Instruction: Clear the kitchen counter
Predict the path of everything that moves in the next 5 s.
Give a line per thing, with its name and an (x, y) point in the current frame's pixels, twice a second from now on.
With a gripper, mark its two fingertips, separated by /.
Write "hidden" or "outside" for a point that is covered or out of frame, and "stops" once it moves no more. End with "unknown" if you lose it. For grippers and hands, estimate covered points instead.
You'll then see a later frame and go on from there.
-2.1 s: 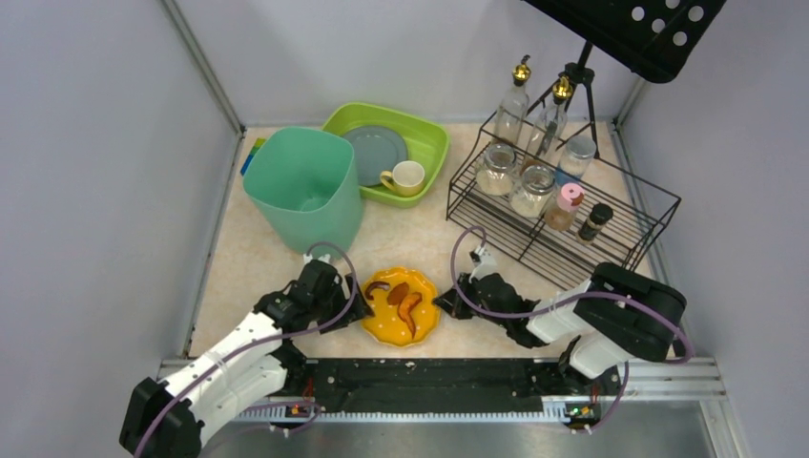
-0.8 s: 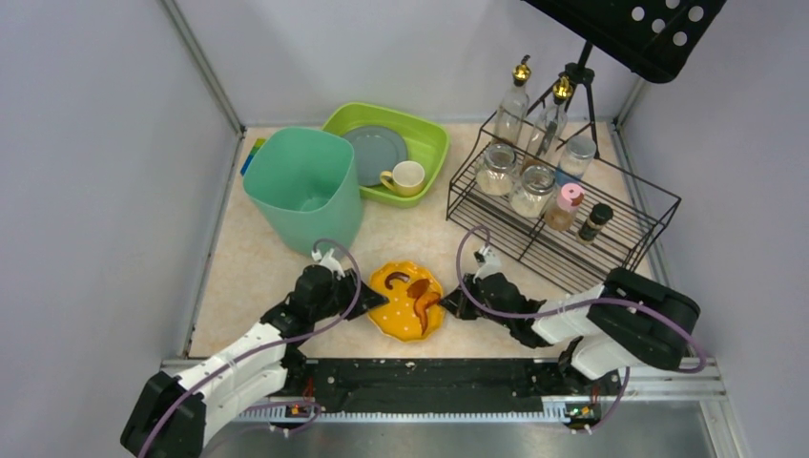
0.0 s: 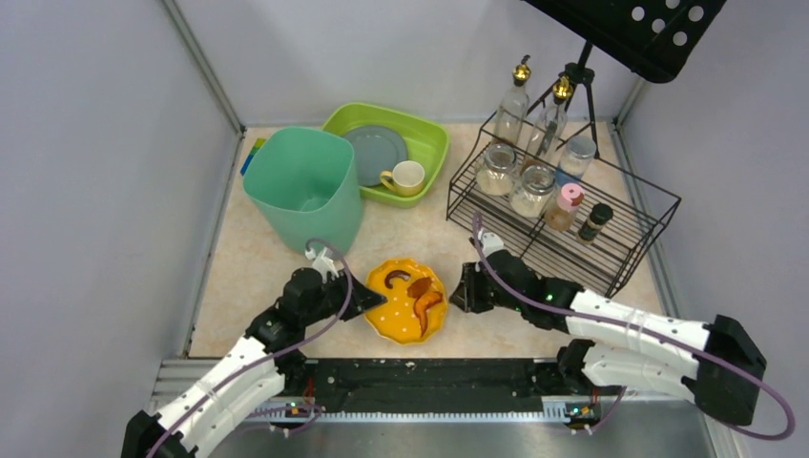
orange dotted scalloped plate: (406, 301) (401, 279) (397, 216) (352, 190) (306, 164) (283, 171) (262, 168) (270, 168) (272, 156) (280, 158) hidden
dark curved food piece: (396, 276) (392, 254) (396, 203) (349, 180) (301, 156) (280, 164) (258, 161) (273, 164) (301, 177) hidden hidden
brown oval food piece: (418, 287) (415, 263) (412, 198) (363, 172) (313, 147) (290, 155) (268, 155) (280, 159) (289, 158) hidden hidden
orange toy chicken wing: (425, 307) (422, 285) (422, 220) (376, 189) (330, 158) (307, 166) (286, 168) (292, 175) (294, 170) (322, 193) (324, 204)
robot's left gripper: (381, 300)/(385, 297) (374, 279)/(379, 276) (366, 218)/(371, 214) (322, 177)/(325, 170) (281, 170)/(282, 163) (264, 190)/(266, 182) (235, 183)/(240, 176) (246, 176)/(254, 170) (246, 156)/(256, 152) (259, 143)/(270, 142) (252, 132)/(264, 131)
robot's right gripper: (451, 298)/(457, 296) (462, 283)/(476, 279) (457, 294)/(469, 290) (453, 301)/(464, 297) (449, 307)/(459, 303) (445, 312)/(454, 308) (441, 315)/(451, 310) (440, 317)/(449, 312) (436, 318)/(445, 313) (433, 318)/(443, 313) (407, 287)/(418, 283)

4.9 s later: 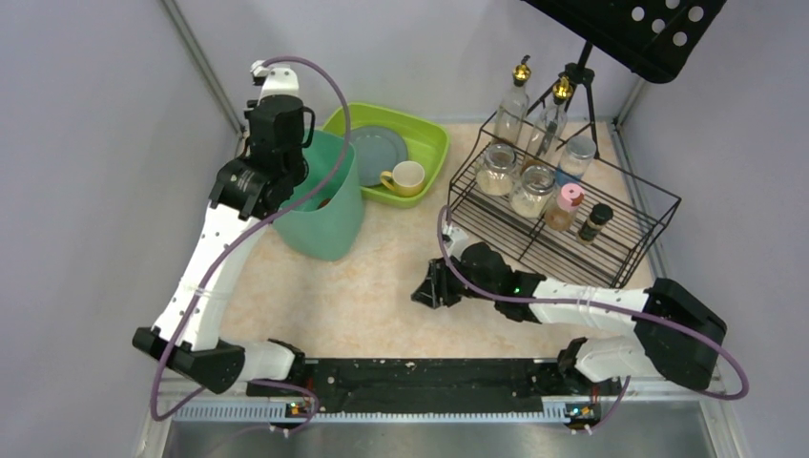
orange dotted scalloped plate: hidden (300, 144) (309, 164) (313, 181) (319, 193) (335, 174) (356, 144) (358, 118) (369, 121) (374, 137) (373, 142)
teal waste bin: (305, 190) (305, 190) (288, 191) (260, 192) (236, 194) stops
robot's left gripper: (257, 133)/(269, 132) (248, 139)/(260, 136) (280, 177)/(290, 176) (275, 192)/(286, 191) (283, 197)/(293, 195) (299, 175)/(309, 173) (329, 150)/(337, 146) (327, 123)/(333, 117) (354, 125)/(358, 119) (355, 144)/(359, 138) (354, 146)/(358, 140)
robot's right gripper: (412, 295)/(423, 290) (382, 234)/(394, 233) (357, 173)/(370, 175) (334, 191)/(346, 192) (291, 200)/(302, 201) (344, 242)/(355, 244) (385, 264)/(393, 262) (416, 300)/(423, 291) (458, 309)/(465, 299) (458, 316)/(465, 306) (457, 319)/(465, 310)

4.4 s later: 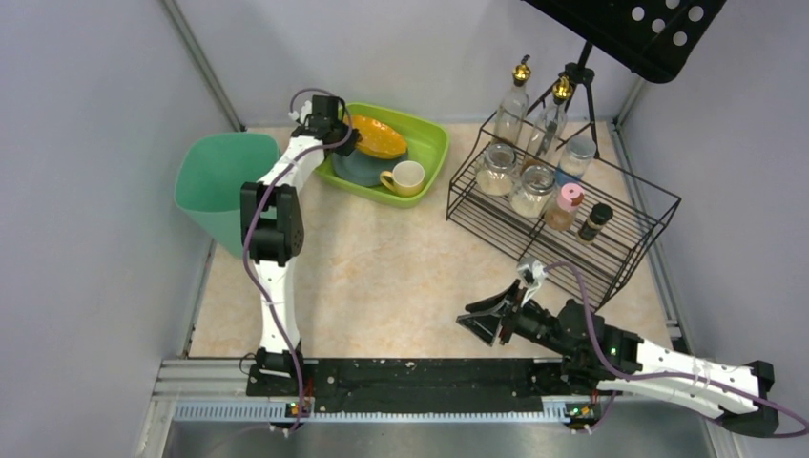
orange dotted scalloped plate: (374, 137) (373, 141) (372, 146) (370, 150) (369, 152) (367, 153) stops
robot's left gripper: (356, 144)/(360, 138) (354, 145)/(358, 139) (349, 155)/(354, 148) (348, 168)/(355, 157) (345, 172)/(356, 158) (344, 174)/(366, 153) (342, 176)/(365, 156) (322, 178)/(349, 163) (312, 166)/(343, 153) (330, 162)/(367, 152) (353, 211)/(386, 214)
robot's right gripper: (458, 316)/(465, 306) (457, 319)/(465, 310) (457, 321)/(464, 312) (456, 323)/(464, 314) (456, 325)/(464, 317) (453, 327)/(461, 319) (453, 328)/(462, 320) (453, 328)/(462, 320) (451, 328)/(464, 320) (431, 315)/(456, 295) (433, 288)/(465, 269)

